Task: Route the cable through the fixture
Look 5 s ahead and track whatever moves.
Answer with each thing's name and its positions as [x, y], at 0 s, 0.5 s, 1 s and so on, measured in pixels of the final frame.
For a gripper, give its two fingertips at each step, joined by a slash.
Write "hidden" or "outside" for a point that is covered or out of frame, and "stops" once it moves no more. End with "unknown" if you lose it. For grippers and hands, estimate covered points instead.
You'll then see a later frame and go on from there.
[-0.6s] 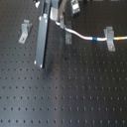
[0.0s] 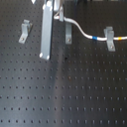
white cable with colored bands: [82, 31] [81, 29] [80, 27] [80, 26] [79, 25] [78, 25] [78, 25] [78, 24] [78, 25] [78, 28] [78, 29]
robot gripper: [62, 21]/[62, 19] [60, 22]/[60, 19] [59, 22]/[59, 20] [58, 24]/[58, 21] [59, 29]/[58, 26] [60, 31]/[59, 28] [59, 31]/[58, 29] [59, 33]/[58, 30] [60, 33]/[59, 31] [60, 30]/[59, 27] [59, 27]/[58, 25]

